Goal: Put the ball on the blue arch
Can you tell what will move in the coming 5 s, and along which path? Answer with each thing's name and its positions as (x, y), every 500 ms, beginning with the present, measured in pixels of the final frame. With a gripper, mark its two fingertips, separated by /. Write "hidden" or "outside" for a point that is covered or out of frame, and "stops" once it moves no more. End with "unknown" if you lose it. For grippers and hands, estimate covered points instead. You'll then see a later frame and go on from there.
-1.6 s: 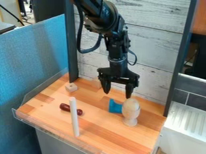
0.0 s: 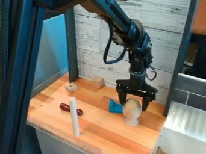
wooden ball: (132, 106) (134, 107) (133, 104) (126, 98) (118, 92) (121, 94) (124, 96) (127, 97) (127, 96) (120, 105) (119, 106)
wooden egg cup: (132, 115) (134, 115) (134, 116) (134, 117) (134, 116) (134, 116) (134, 116) (134, 116) (134, 116) (134, 120) (134, 121)
black robot gripper: (123, 104)/(144, 111) (125, 105)/(142, 111) (123, 103)/(140, 108) (116, 98)/(133, 101) (108, 93)/(126, 95) (112, 95)/(129, 98) (116, 97)/(132, 100) (119, 98)/(135, 101) (118, 97)/(135, 101) (111, 105)/(128, 109) (109, 106)/(128, 110)

